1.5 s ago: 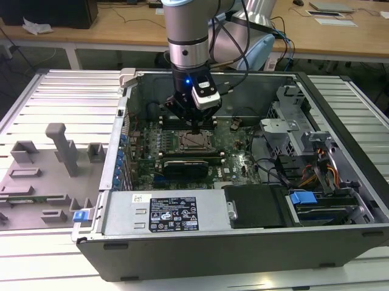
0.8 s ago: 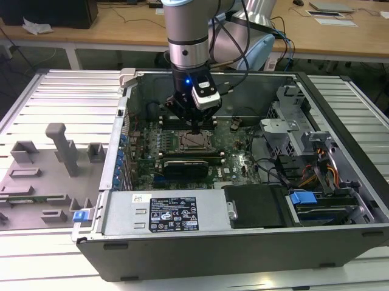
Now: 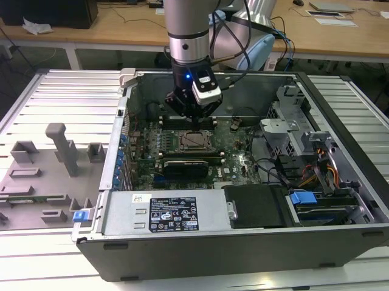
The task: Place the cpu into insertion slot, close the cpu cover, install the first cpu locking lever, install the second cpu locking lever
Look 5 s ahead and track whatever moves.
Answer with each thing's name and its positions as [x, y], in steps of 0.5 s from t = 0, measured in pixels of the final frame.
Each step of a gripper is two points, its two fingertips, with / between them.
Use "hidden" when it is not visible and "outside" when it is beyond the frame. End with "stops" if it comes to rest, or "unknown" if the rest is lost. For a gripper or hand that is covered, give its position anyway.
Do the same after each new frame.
gripper: [197, 130]/[196, 130] [197, 130]/[196, 130] [197, 134]/[197, 134] [197, 137]/[197, 137] [197, 141]/[197, 140] [196, 141]/[196, 141] [194, 141]/[194, 141] [192, 142]/[192, 142] [190, 145]/[190, 145] [187, 147]/[187, 147] [183, 147]/[183, 147]

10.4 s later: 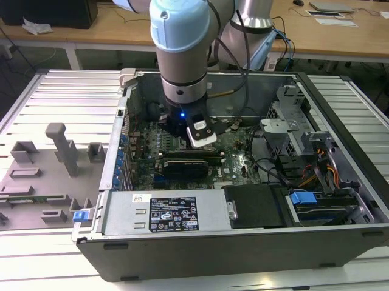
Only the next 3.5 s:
gripper: [192, 145]/[192, 145] [198, 144]/[198, 144] [197, 142]/[197, 142] [197, 141]/[196, 141] [197, 140]/[196, 140] stops

